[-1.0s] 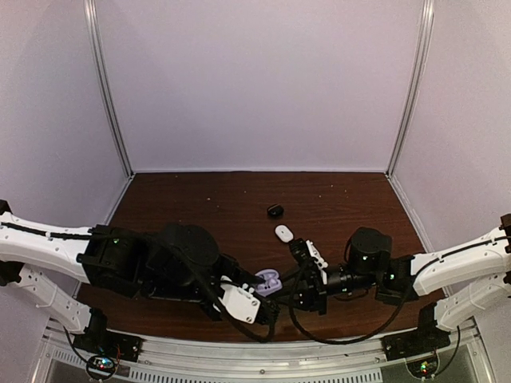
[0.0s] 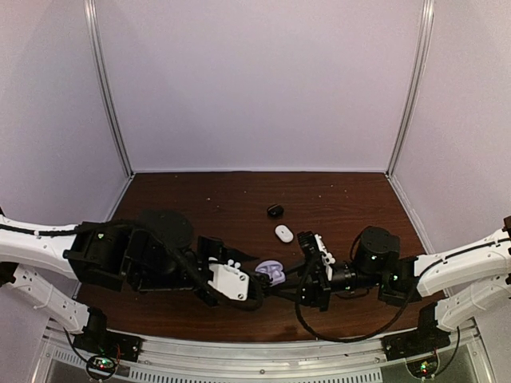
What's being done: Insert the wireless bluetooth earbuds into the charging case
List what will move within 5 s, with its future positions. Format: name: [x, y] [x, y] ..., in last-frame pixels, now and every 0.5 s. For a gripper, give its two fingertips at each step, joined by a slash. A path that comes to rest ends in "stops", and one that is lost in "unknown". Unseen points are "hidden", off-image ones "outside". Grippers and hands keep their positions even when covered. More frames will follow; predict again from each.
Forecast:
purple earbud charging case: [271, 273] [272, 275] [273, 278] [273, 278] [273, 278] [273, 276] [273, 275] [273, 274] [275, 278] [277, 282] [279, 277]
robot's left gripper: [257, 258]/[256, 276] [261, 267]/[259, 279] [262, 272]/[261, 280] [262, 274]/[261, 280] [262, 275]/[262, 276] [260, 276]/[259, 282] [254, 274]/[252, 288] [259, 244]/[256, 296] [270, 266]/[263, 305] [277, 275]/[272, 301] [281, 275]/[278, 297]

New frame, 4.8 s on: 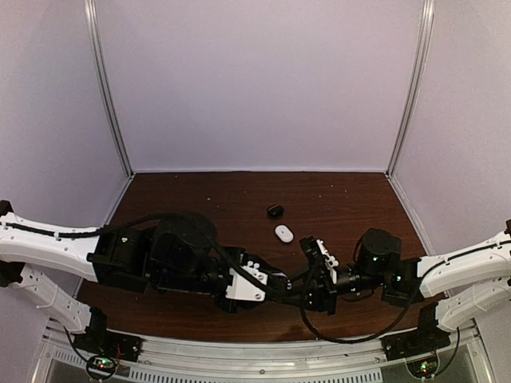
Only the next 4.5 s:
purple earbud charging case: [279, 283] [280, 265] [278, 255] [273, 258] [274, 262] [282, 256] [302, 241] [307, 224] [294, 221] [292, 222]
robot's left gripper: [280, 275]/[277, 297] [278, 296]/[267, 329] [246, 226]/[253, 283] [266, 251]/[263, 295] [270, 257]/[267, 291] [270, 255]/[267, 295] [241, 218]/[255, 265] [234, 208]/[256, 250] [225, 205]/[250, 244] [207, 190]/[237, 217]
robot's right gripper: [275, 296]/[274, 288] [278, 270]/[277, 263] [277, 271]/[276, 264] [269, 274]/[269, 266] [268, 281]/[267, 273] [270, 283]/[268, 277] [300, 243]/[302, 240] [302, 231]/[306, 231] [291, 227]/[295, 228] [297, 223]/[315, 225]

